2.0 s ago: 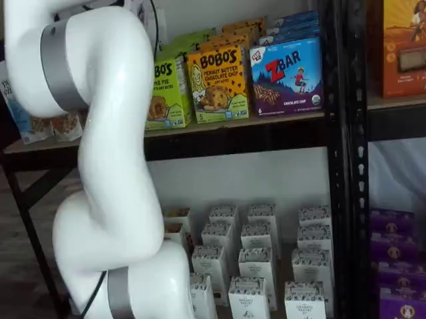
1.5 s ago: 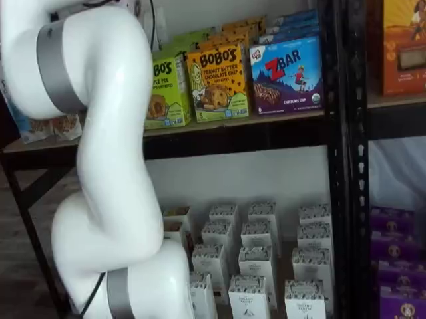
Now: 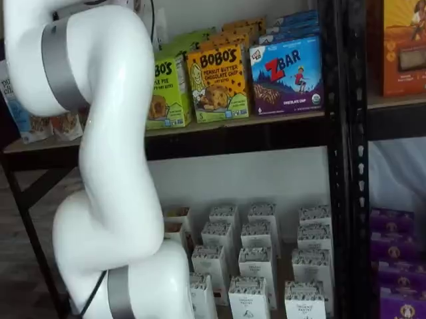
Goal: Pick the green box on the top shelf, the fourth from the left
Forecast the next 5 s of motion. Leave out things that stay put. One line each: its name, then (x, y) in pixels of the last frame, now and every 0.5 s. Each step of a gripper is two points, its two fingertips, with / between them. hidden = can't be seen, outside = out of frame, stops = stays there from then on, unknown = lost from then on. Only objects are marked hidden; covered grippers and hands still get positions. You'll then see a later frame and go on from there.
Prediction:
white gripper with black fingers: (124, 70)/(147, 64) (127, 70)/(149, 63) (131, 68)/(152, 62) (132, 67)/(154, 61) (133, 66)/(154, 60) (132, 66)/(153, 60) (131, 66)/(152, 60) (133, 68)/(154, 62) (136, 69)/(158, 63) (141, 71)/(162, 65) (145, 74)/(165, 68)

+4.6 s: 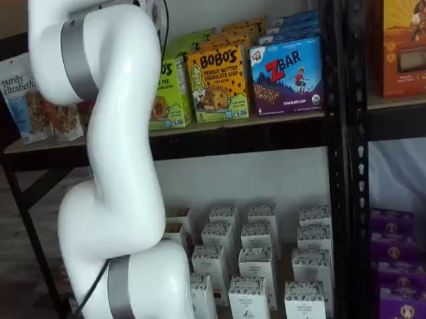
white gripper with black fingers: (142, 72)/(163, 66) (145, 75)/(165, 69) (147, 78)/(167, 72) (148, 81)/(168, 75) (149, 84)/(169, 78) (149, 87)/(169, 81) (148, 88)/(167, 82) (149, 89)/(164, 84) (149, 89)/(160, 84) (150, 87)/(159, 83) (148, 84)/(158, 80)

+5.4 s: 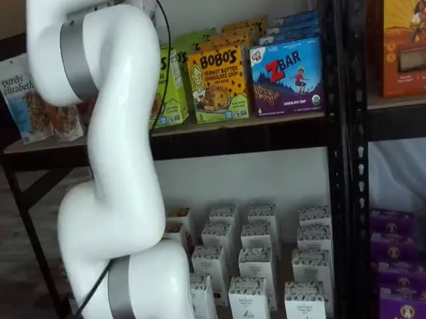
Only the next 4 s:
green Bobo's apple pie box: (154, 88) (151, 87) (148, 87) (146, 89) (146, 94) (144, 97) (143, 98) (142, 100) (143, 106)
white gripper with black fingers: (145, 82)/(154, 78) (141, 81)/(151, 76) (137, 80)/(147, 75) (135, 81)/(145, 77) (134, 86)/(145, 81) (133, 89)/(144, 85) (131, 90)/(142, 85) (130, 92)/(141, 87) (132, 99)/(142, 93)

